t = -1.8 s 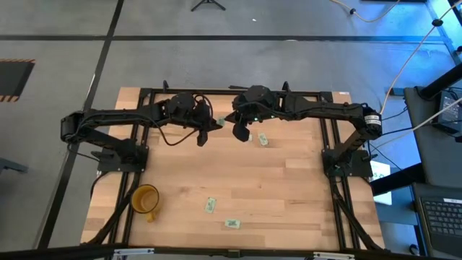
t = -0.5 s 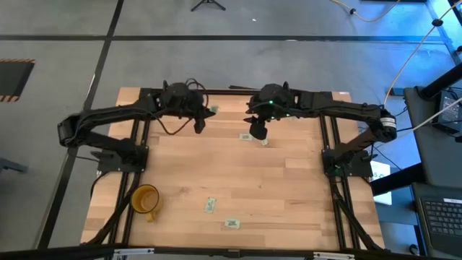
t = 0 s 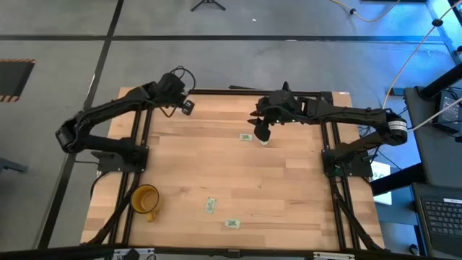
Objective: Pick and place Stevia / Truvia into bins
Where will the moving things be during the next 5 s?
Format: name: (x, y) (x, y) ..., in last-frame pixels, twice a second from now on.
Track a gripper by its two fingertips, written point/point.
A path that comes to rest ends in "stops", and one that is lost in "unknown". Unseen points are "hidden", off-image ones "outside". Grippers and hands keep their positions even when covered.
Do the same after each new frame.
green sweetener packet: (184, 94) hidden hidden hidden hidden hidden hidden hidden (185, 105) stops
green sweetener packet: (246, 137) (246, 137) (246, 137) (246, 137) (246, 137) (246, 137) (246, 137) (246, 137) (244, 143) (242, 150) (241, 153)
robot's left gripper: (185, 98)/(185, 98) (182, 104)/(182, 104) (181, 106)/(182, 106) (181, 102)/(184, 103) (201, 98)/(203, 101) (218, 113)/(219, 115) (225, 118)/(226, 120) (225, 118)/(226, 120) (227, 130)/(227, 132) (233, 151)/(234, 153) (236, 154)/(236, 156)
robot's right gripper: (248, 121)/(250, 115) (245, 120)/(248, 113) (245, 119)/(248, 113) (245, 120)/(248, 114) (249, 124)/(251, 117) (258, 129)/(260, 123) (247, 138)/(249, 133) (248, 139)/(248, 138) (247, 146)/(247, 146) (244, 157)/(244, 157) (243, 157)/(243, 157)

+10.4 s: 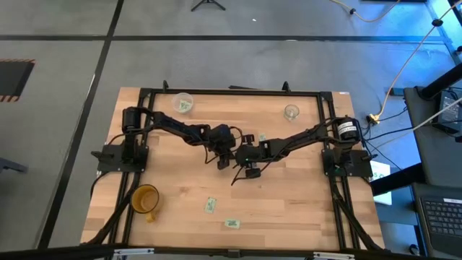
robot's left gripper: (233, 160)/(233, 160) (233, 162)/(233, 162) (233, 161)/(233, 161) (233, 162)/(233, 162) (233, 162)/(233, 162) (234, 153)/(234, 154) (231, 124)/(231, 130) (227, 118)/(227, 124) (228, 128)/(228, 134) (230, 126)/(230, 132) (230, 129)/(230, 129)
robot's right gripper: (242, 160)/(241, 153) (237, 156)/(237, 149) (238, 157)/(237, 150) (239, 157)/(238, 150) (239, 157)/(238, 153) (240, 155)/(240, 155) (238, 142)/(238, 142) (237, 132)/(237, 132) stops

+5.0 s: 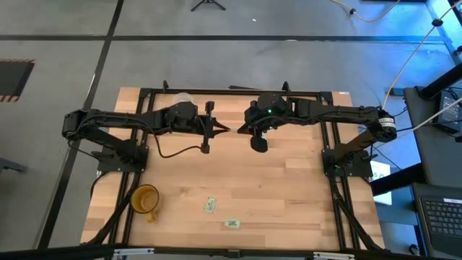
robot's left gripper: (230, 129)/(230, 129) (226, 125)/(226, 125) (196, 101)/(196, 101) (186, 100)/(186, 100) (184, 102)/(185, 102) (180, 98)/(184, 100) (182, 88)/(185, 90) (209, 105)/(211, 108) (217, 115)/(218, 119) (223, 114)/(224, 117) (222, 114)/(224, 117)
robot's right gripper: (238, 133)/(238, 133) (243, 132)/(243, 125) (247, 133)/(248, 123) (245, 133)/(246, 123) (245, 133)/(247, 123) (245, 133)/(247, 123) (250, 136)/(250, 126) (261, 148)/(260, 138) (257, 140)/(261, 133) (260, 140)/(264, 133) (259, 144)/(263, 137)

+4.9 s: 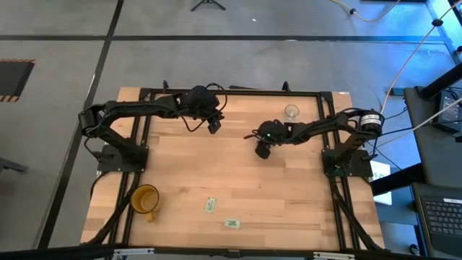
robot's left gripper: (222, 114)/(224, 117) (222, 114)/(224, 117) (218, 115)/(220, 118) (217, 116)/(217, 121) (226, 120)/(226, 125) (226, 121)/(226, 124) (224, 124)/(224, 124) (207, 116)/(207, 116) (182, 96)/(182, 96) (179, 101)/(179, 101) (179, 104)/(180, 105)
robot's right gripper: (259, 144)/(263, 137) (260, 143)/(262, 139) (250, 138)/(251, 135) (231, 131)/(231, 129) (228, 127)/(228, 124) (227, 130)/(227, 127) (227, 130)/(227, 126) (235, 127)/(236, 117) stops

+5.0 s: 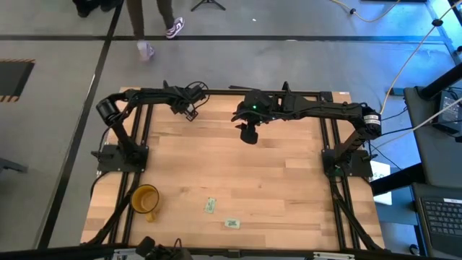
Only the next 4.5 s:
green sweetener packet: (232, 223) (232, 223) (232, 223) (232, 223) (232, 223) (232, 223) (232, 223) (234, 221) (238, 219) (240, 214)
robot's left gripper: (179, 104)/(180, 105) (178, 98)/(182, 101) (197, 100)/(199, 104) (210, 154)/(210, 156) (225, 196)/(225, 196) (228, 222)/(228, 222) (229, 222)/(229, 222) (229, 219)/(229, 219) (232, 214)/(232, 214) (232, 214)/(232, 214)
robot's right gripper: (236, 127)/(238, 118) (236, 130)/(238, 120) (236, 147)/(235, 137) (236, 163)/(235, 153) (250, 194)/(249, 183) (247, 215)/(245, 204) (244, 224)/(240, 214) (244, 223)/(239, 214) (243, 222)/(237, 214) (241, 217)/(237, 209)

